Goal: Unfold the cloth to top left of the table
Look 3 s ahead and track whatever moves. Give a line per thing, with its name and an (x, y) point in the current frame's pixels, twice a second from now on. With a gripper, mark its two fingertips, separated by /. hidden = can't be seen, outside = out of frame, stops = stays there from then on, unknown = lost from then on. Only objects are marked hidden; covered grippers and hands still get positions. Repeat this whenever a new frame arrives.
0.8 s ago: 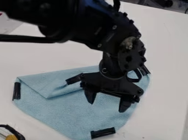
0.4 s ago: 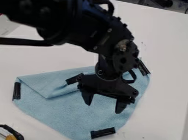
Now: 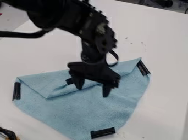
robot gripper: (80, 90)/(105, 97) (72, 82)/(95, 88) (67, 77)/(87, 83) (65, 78)/(83, 84) (69, 79)/(79, 82) (74, 76)/(77, 77) (78, 63)/(81, 64)

